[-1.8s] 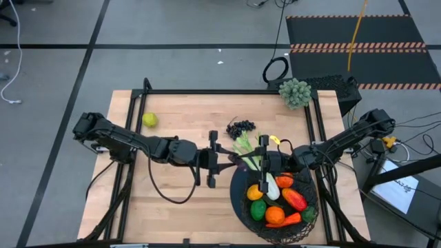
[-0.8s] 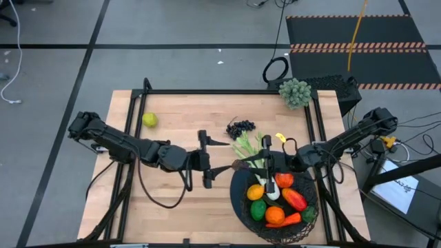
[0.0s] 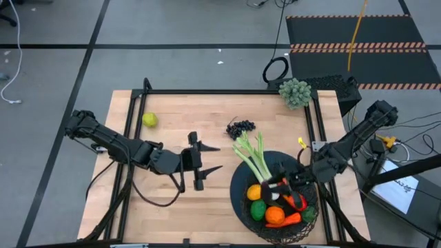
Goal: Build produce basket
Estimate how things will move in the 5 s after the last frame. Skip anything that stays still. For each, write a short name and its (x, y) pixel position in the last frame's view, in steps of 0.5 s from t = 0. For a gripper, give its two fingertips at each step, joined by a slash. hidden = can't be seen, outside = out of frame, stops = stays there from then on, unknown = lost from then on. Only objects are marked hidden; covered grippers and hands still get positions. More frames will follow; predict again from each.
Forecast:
purple eggplant: (267, 194) (274, 197) (281, 200) (280, 201) (279, 202) stops
robot's left gripper: (221, 150)/(223, 165) (219, 161)/(220, 176) (219, 160)/(220, 175) (219, 160)/(220, 175) (214, 152)/(216, 166) (214, 152)/(216, 166) (213, 152)/(216, 166) (208, 150)/(211, 164) (186, 132)/(192, 142) (157, 119)/(166, 126) (143, 108)/(159, 118)
robot's right gripper: (263, 189)/(262, 184) (272, 203)/(271, 198) (274, 190)/(275, 186) (276, 194)/(277, 188) (274, 196)/(274, 191) (272, 194)/(272, 192) (270, 205)/(270, 204) (268, 197)/(268, 196) (269, 200)/(269, 199) stops

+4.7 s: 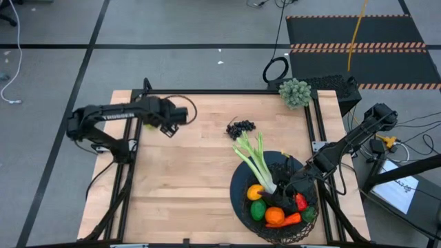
yellow-green pear: (150, 120) (150, 120) (150, 120) (150, 120) (150, 120) (150, 120) (160, 125) (181, 137) (202, 149) (220, 161) (238, 174)
robot's left gripper: (152, 115)/(163, 123) (140, 109)/(156, 118) (139, 114)/(155, 121) (141, 114)/(157, 121) (143, 115)/(158, 121) (144, 116)/(156, 120) (151, 115)/(161, 121) (174, 117)/(182, 124) (198, 137)/(198, 151) (217, 155)/(216, 172) (235, 168)/(233, 186)
robot's right gripper: (270, 201)/(269, 201) (270, 201)/(270, 201) (270, 201)/(269, 201) (269, 201)/(269, 201) (269, 201)/(269, 201) (269, 201)/(269, 201) (268, 204)/(268, 204) (262, 193)/(262, 193) (253, 170)/(253, 170) (247, 179)/(248, 166) (250, 194)/(249, 168)

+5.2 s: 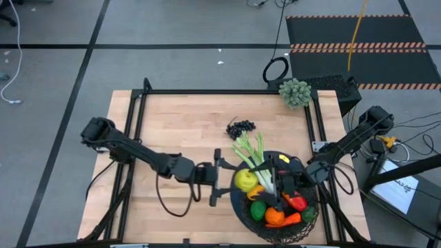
yellow-green pear: (246, 180) (246, 181) (246, 182) (225, 178) hidden hidden hidden hidden hidden (179, 163) (213, 175)
robot's left gripper: (242, 171)/(241, 189) (247, 173)/(247, 191) (242, 169)/(242, 194) (217, 149)/(223, 168) (201, 152)/(205, 169) (169, 142)/(178, 156) (165, 146)/(175, 159) (157, 151)/(170, 162) (157, 151)/(170, 162) (170, 154)/(180, 165) (216, 166)/(218, 186)
robot's right gripper: (250, 197)/(249, 172) (249, 196)/(248, 174) (249, 194)/(248, 175) (253, 185)/(253, 167) (254, 183)/(254, 167) (254, 183)/(255, 168) (254, 183)/(255, 168) (254, 183)/(255, 168) (254, 183)/(255, 168) (253, 182)/(254, 166) (251, 188)/(252, 171)

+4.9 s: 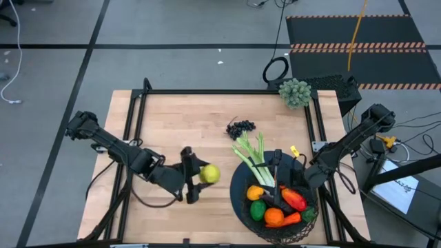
yellow-green pear: (210, 174) (222, 180) (234, 186) (242, 191) (244, 194) (245, 196) (258, 193) (278, 203) (295, 212) (294, 216) (293, 221)
robot's left gripper: (210, 165)/(213, 182) (232, 170)/(229, 191) (240, 176)/(236, 198) (247, 183)/(242, 204) (247, 182)/(242, 203) (237, 167)/(235, 190) (223, 151)/(225, 173) (223, 147)/(226, 168) (223, 131)/(229, 151) (218, 121)/(225, 139) (217, 123)/(223, 140)
robot's right gripper: (251, 183)/(252, 167) (244, 207)/(245, 184) (241, 203)/(245, 183) (238, 203)/(241, 181) (238, 202)/(241, 182) (240, 206)/(241, 184) (254, 203)/(253, 182) (280, 212)/(281, 195) (291, 227)/(292, 210) (289, 229)/(288, 212) (284, 215)/(279, 194)

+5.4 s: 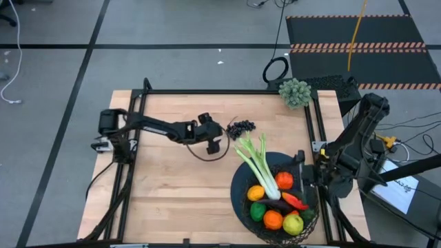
bunch of dark grapes: (240, 128) (240, 128) (240, 128) (240, 128) (240, 128) (240, 128) (237, 130) (226, 127) (228, 126) (228, 125) (223, 118)
robot's left gripper: (216, 124)/(220, 139) (220, 125)/(224, 138) (223, 130)/(225, 139) (224, 130)/(226, 138) (226, 131)/(228, 140) (225, 134)/(226, 137) (224, 133)/(224, 134) (224, 121)/(224, 122) (226, 117)/(226, 117) (228, 124)/(228, 124) (223, 119)/(223, 119)
robot's right gripper: (278, 190)/(277, 167) (272, 179)/(273, 157) (271, 178)/(273, 157) (270, 179)/(272, 157) (271, 181)/(272, 158) (271, 181)/(272, 158) (271, 181)/(272, 158) (268, 181)/(269, 158) (265, 181)/(267, 158) (265, 205)/(261, 182) (262, 204)/(260, 182)

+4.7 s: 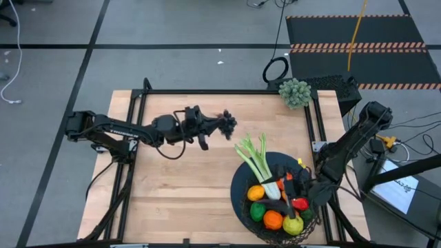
bunch of dark grapes: (227, 124) (223, 120) (225, 128) (224, 138) (231, 151) (253, 184) (267, 195) (278, 199) (280, 199) stops
robot's left gripper: (224, 120)/(224, 120) (223, 119)/(223, 119) (225, 127)/(225, 127) (224, 135)/(224, 135) (229, 149)/(229, 149) (252, 184)/(252, 184) (276, 208)/(276, 208) (279, 196)/(279, 196) (279, 184)/(279, 186) (268, 169)/(269, 182) (238, 161)/(238, 165)
robot's right gripper: (264, 207)/(260, 185) (262, 204)/(260, 182) (262, 204)/(260, 182) (262, 204)/(260, 182) (266, 201)/(264, 178) (278, 186)/(278, 169) (283, 183)/(284, 170) (287, 181)/(288, 170) (287, 181)/(288, 170) (286, 183)/(287, 172) (283, 186)/(284, 177)

